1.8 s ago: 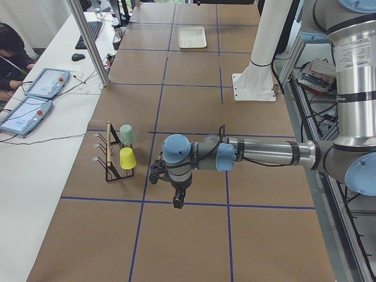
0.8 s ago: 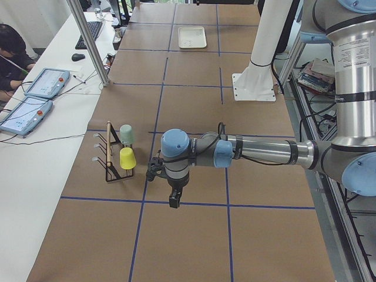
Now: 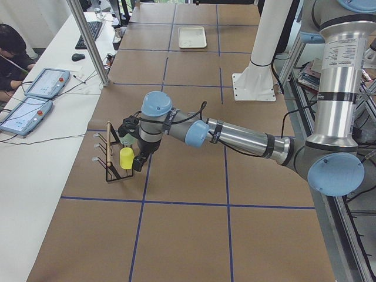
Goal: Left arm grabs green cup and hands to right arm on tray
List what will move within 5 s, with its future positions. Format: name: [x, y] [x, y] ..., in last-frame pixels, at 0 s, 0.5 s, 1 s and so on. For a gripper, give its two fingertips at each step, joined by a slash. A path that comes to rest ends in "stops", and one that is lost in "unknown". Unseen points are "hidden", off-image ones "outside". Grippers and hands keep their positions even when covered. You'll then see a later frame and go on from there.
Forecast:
robot's left gripper: [139, 170]/[151, 154] [142, 148]/[149, 132] [137, 131]/[140, 116] [133, 129]/[134, 116] [127, 129]/[129, 117] [124, 131]/[126, 119] [124, 136]/[126, 124] [126, 139]/[128, 128] stops

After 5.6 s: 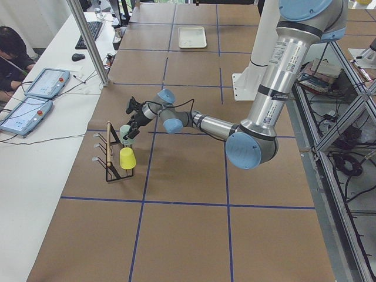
pale green cup: [127, 135] [127, 135] [125, 131] [123, 127] [122, 122] [133, 109] [143, 96] [154, 84] hidden hidden hidden
robot's left gripper: [125, 139]/[127, 127] [124, 138]/[126, 128] [123, 137]/[125, 129] [120, 133]/[122, 125] [119, 125]/[121, 116] [122, 117]/[125, 109] [135, 110]/[135, 101] [154, 89]/[152, 78] [170, 69]/[167, 58] [183, 58]/[181, 47] [189, 53]/[186, 42]
robot's right gripper: [198, 6]/[197, 1] [198, 6]/[197, 1] [198, 6]/[197, 1] [198, 6]/[197, 1] [198, 6]/[197, 1] [196, 6]/[195, 1] [193, 8]/[192, 4] [189, 12]/[189, 11] [188, 12]/[188, 15] [190, 9]/[190, 17] [197, 14]/[197, 25]

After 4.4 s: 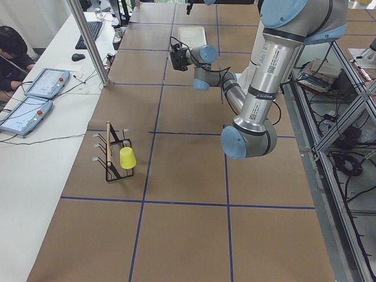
pale green cup: hidden hidden [192, 45] [195, 45] [198, 45] [201, 45] [203, 43] stops
robot's left gripper: [180, 60]/[178, 49] [187, 55]/[184, 44] [192, 50]/[189, 40] [192, 54]/[190, 44] [195, 54]/[192, 44] [198, 53]/[195, 43] [200, 52]/[198, 42] stops
robot's right gripper: [189, 9]/[189, 16] [196, 12]/[195, 23] [200, 16]/[200, 28] [202, 19]/[203, 33] [202, 26]/[203, 39] [200, 28]/[201, 41] [200, 27]/[201, 41] [200, 27]/[201, 41] [200, 29]/[201, 41] [200, 32]/[201, 39] [200, 34]/[201, 39]

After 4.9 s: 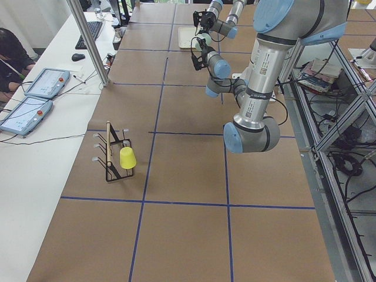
pale green cup: [203, 42] [203, 42] [203, 42] [203, 42] [202, 42] [195, 40] [186, 37] [177, 34] [180, 25] [184, 17] [187, 14]
robot's left gripper: [201, 49]/[198, 39] [201, 49]/[198, 39] [200, 51]/[197, 37] [197, 53]/[194, 39] [189, 55]/[185, 41] [175, 66]/[171, 51] [160, 85]/[157, 70] [150, 110]/[150, 93] [151, 142]/[156, 125] [157, 171]/[165, 154] [177, 195]/[182, 175]
robot's right gripper: [200, 33]/[201, 39] [201, 35]/[201, 39] [201, 37]/[201, 38] [201, 37]/[201, 37] [201, 36]/[201, 37] [194, 39]/[194, 40] [180, 38]/[181, 39] [176, 32]/[176, 32] [179, 20]/[180, 20] [184, 15]/[184, 15] [189, 14]/[189, 14]

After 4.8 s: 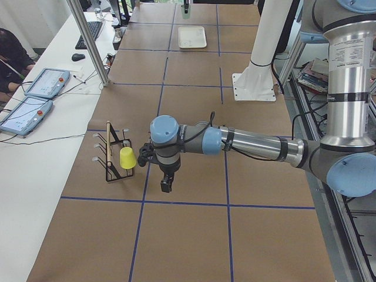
pale green cup: [186, 12] [188, 17] [189, 22] [191, 28] [191, 30] [191, 32] stops
robot's left gripper: [169, 188]/[175, 169] [179, 196]/[184, 176] [179, 196]/[184, 176] [179, 197]/[184, 177] [179, 197]/[184, 177] [179, 197]/[183, 176] [179, 197]/[183, 176] [179, 197]/[183, 177] [181, 202]/[185, 182] [182, 206]/[185, 185] [182, 206]/[185, 185]
robot's right gripper: [187, 14]/[187, 14] [190, 15]/[190, 15] [189, 22]/[189, 22] [192, 30]/[192, 30] [191, 34]/[191, 34] [191, 36]/[191, 34] [189, 31]/[189, 25] [191, 14]/[189, 8] [199, 4]/outside stops

